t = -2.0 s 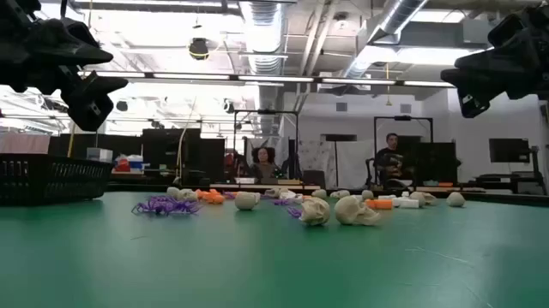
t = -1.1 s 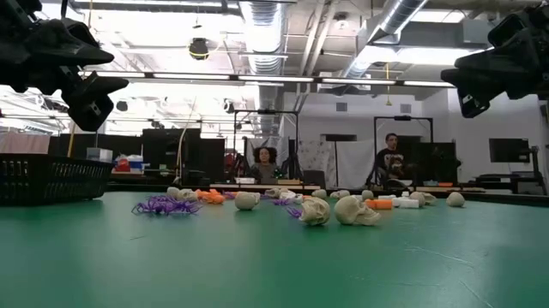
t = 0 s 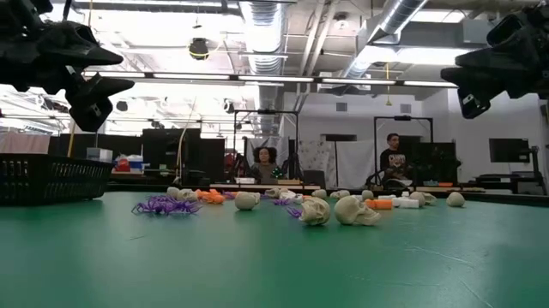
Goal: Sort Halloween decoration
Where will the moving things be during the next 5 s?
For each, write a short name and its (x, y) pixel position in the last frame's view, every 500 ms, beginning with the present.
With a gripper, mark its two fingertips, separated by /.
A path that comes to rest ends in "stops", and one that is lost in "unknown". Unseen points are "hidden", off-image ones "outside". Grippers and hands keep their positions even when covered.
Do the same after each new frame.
beige toy skull: (456, 199) (456, 199) (456, 199) (456, 199) (456, 199) hidden hidden hidden (516, 167) hidden hidden
robot's left gripper: (129, 81)/(119, 60) (136, 84)/(129, 63) (146, 65)/(144, 48) (147, 56)/(146, 42) (156, 66)/(156, 50) (156, 65)/(156, 49) (156, 67)/(155, 52) stops
robot's right gripper: (446, 73)/(434, 86) (428, 61)/(422, 75) (417, 42)/(418, 49) (426, 127)/(429, 127) (439, 170)/(451, 169) (446, 200)/(460, 195) (450, 217)/(461, 214) (451, 207)/(461, 206) (467, 180)/(476, 180) outside outside

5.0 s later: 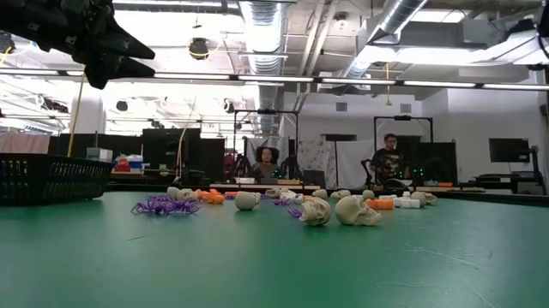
robot's left gripper: (155, 70)/(154, 55) (155, 71)/(155, 56) (155, 71)/(155, 57) (155, 70)/(154, 55) (154, 73)/(153, 58) (152, 77)/(152, 62) (151, 80)/(150, 67) (151, 81)/(150, 68) (150, 83)/(149, 70) stops
robot's right gripper: outside outside outside (458, 30)/(456, 62) (419, 148)/(428, 147) (418, 177)/(436, 167) (426, 193)/(447, 189) (413, 189)/(432, 183) (419, 196)/(438, 191) (425, 206)/(440, 202) (428, 207)/(434, 205)

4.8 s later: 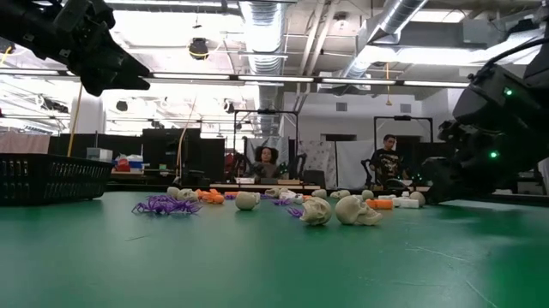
robot's right gripper: (428, 207)/(435, 206) (421, 200)/(427, 199) (398, 179)/(403, 179) (378, 118)/(381, 120) (405, 67)/(402, 77) (522, 37)/(515, 59) outside outside outside outside outside

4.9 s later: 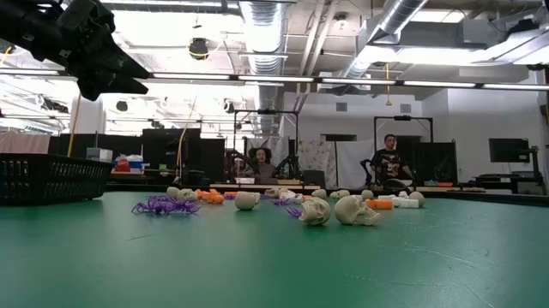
robot's right gripper: outside outside (415, 108)/(427, 110) (414, 155)/(428, 156) (404, 166)/(418, 169) (400, 169)/(414, 170) (399, 204)/(413, 201) (406, 209)/(413, 208) (398, 183)/(405, 183) (403, 133)/(406, 138) outside

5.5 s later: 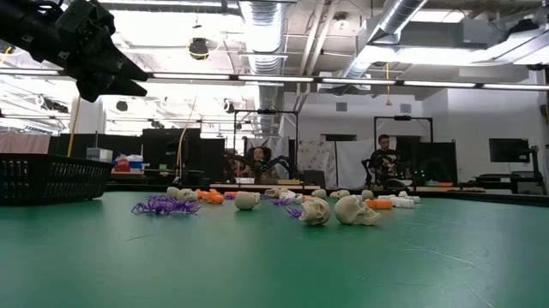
orange plastic decoration: (379, 204) (379, 204) (379, 204) (379, 204) (379, 204) (379, 204) (378, 204) (371, 179) (426, 51) hidden hidden
robot's right gripper: outside outside outside outside/(486, 39) (381, 129)/(377, 136) (372, 203)/(368, 199) (381, 227)/(379, 224) (371, 197)/(370, 197) (406, 58)/(404, 63) outside outside

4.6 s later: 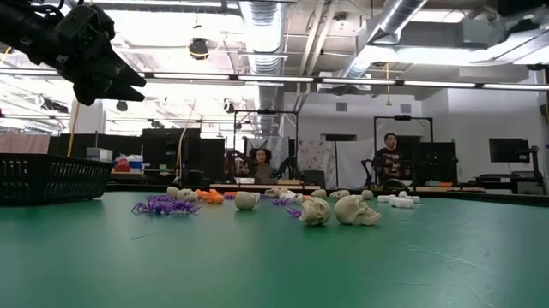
purple toy spider: (284, 202) (284, 202) (284, 202) (284, 202) (284, 202) (284, 202) (284, 202) (284, 202) (286, 202) (237, 140) (176, 107)
robot's left gripper: (144, 95)/(145, 82) (144, 95)/(145, 82) (144, 95)/(145, 83) (144, 96)/(145, 83) (144, 96)/(145, 83) (144, 95)/(144, 83) (144, 96)/(145, 84) (143, 98)/(143, 87) (143, 98)/(144, 86) (144, 96)/(145, 85) (152, 60)/(154, 49)
robot's right gripper: outside outside outside outside/(475, 35) (317, 98)/(316, 107) (270, 150)/(272, 150) (270, 192)/(274, 190) (285, 208)/(288, 204) (289, 207)/(289, 207) (236, 147)/(236, 147) (181, 124)/(181, 124)

